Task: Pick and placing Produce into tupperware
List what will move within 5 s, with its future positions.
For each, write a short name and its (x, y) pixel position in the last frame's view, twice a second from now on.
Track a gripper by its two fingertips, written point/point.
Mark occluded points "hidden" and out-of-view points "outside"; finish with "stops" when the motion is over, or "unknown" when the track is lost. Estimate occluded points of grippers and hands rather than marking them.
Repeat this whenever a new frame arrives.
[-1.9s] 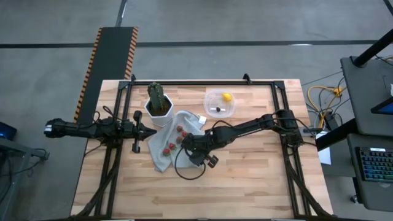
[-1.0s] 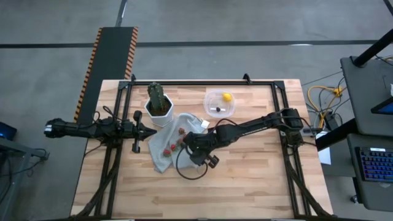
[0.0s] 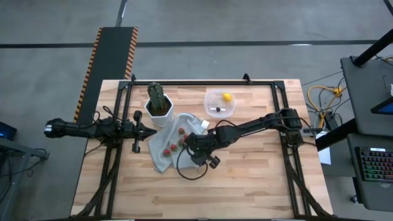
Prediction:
robot's right gripper: (195, 157)/(194, 157) (197, 161)/(196, 160) (200, 161)/(200, 160) (200, 161)/(199, 160) (200, 162)/(197, 159) (199, 165)/(197, 163) (199, 164)/(197, 162) (198, 164)/(197, 162) (196, 157)/(196, 157) (195, 127)/(195, 127) (208, 92)/(208, 92)

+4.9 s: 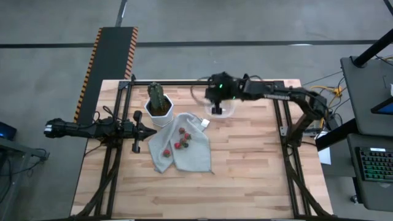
robot's left gripper: (157, 133)/(157, 133) (157, 133)/(157, 133) (157, 133)/(157, 133) (157, 133)/(157, 133) (157, 133)/(157, 133) (157, 133)/(157, 133) (157, 133)/(157, 133) (156, 132)/(156, 132) (152, 129)/(152, 129) (161, 128)/(161, 133) (170, 135)/(170, 140)
robot's right gripper: (205, 97)/(205, 97) (213, 91)/(213, 91) (214, 99)/(214, 99) (214, 100)/(214, 100) (214, 101)/(215, 98) (212, 101)/(213, 98) (233, 114)/(232, 111) (243, 128)/(242, 124) (233, 134)/(233, 131) (230, 134)/(230, 131) (228, 137)/(227, 134)

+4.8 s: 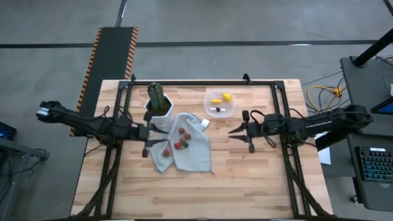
red strawberry: (167, 153) (167, 153) (167, 153) (167, 153) (167, 153) (167, 153) (167, 153) (167, 153) (168, 153) (168, 152) (172, 142)
robot's left gripper: (168, 133)/(168, 139) (170, 141)/(171, 146) (170, 154)/(170, 158) (169, 157)/(169, 161) (168, 156)/(168, 160) (168, 154)/(168, 159) (168, 155)/(169, 159) (169, 155)/(169, 159) (168, 157)/(168, 158) (169, 158)/(169, 158) (172, 147)/(172, 147)

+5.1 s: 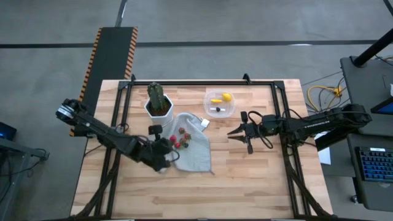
red strawberry: (173, 139) (192, 115) (206, 103) (215, 103) (212, 103) (213, 114) (213, 125) (215, 131) stops
robot's left gripper: (174, 142)/(174, 142) (192, 119)/(192, 119) (205, 105)/(205, 105) (213, 105)/(213, 105) (212, 104)/(212, 104) (211, 117)/(211, 117) (209, 125)/(209, 125) (211, 131)/(211, 131) stops
robot's right gripper: (227, 137)/(227, 135) (227, 137)/(227, 134) (227, 137)/(227, 134) (227, 137)/(227, 134) (227, 137)/(227, 135) (227, 137)/(227, 134) (227, 137)/(226, 128) (218, 135)/(218, 124) (210, 136)/(209, 125) (211, 135)/(210, 125) (211, 132)/(211, 126)

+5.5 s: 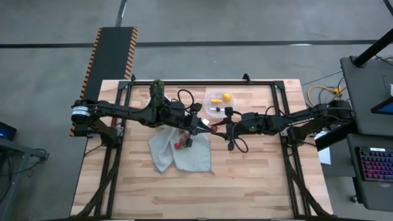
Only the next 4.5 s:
red strawberry: (214, 128) (214, 128) (214, 128) (214, 126) (217, 115) (219, 101) (218, 98) stops
robot's left gripper: (211, 130)/(211, 130) (211, 129)/(210, 133) (198, 126)/(196, 131) (164, 128)/(164, 133) (160, 136)/(159, 141) stops
robot's right gripper: (211, 132)/(211, 126) (211, 132)/(211, 126) (211, 132)/(211, 126) (211, 131)/(211, 126) (212, 121)/(212, 115) (219, 99)/(221, 95) (213, 99)/(214, 96) stops

